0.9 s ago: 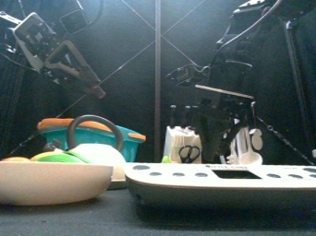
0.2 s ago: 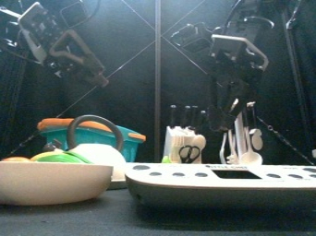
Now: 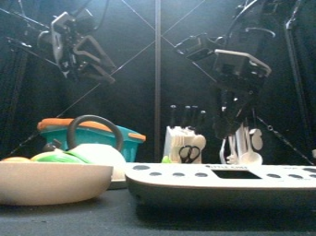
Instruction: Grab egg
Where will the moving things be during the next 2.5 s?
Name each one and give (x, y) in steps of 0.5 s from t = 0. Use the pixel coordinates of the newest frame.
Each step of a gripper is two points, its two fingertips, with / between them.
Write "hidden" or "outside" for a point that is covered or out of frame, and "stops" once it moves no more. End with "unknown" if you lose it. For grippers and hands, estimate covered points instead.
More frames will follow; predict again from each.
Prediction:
left gripper: (116, 68)/(114, 82) (111, 116)/(107, 118) (100, 144)/(93, 145) (102, 160)/(92, 160) (103, 169)/(93, 169) (105, 172)/(96, 172)
right gripper: (216, 136)/(222, 138) (222, 126)/(228, 129) (228, 121)/(234, 125) (233, 127)/(240, 132) (237, 133)/(245, 138) (239, 138)/(247, 143)

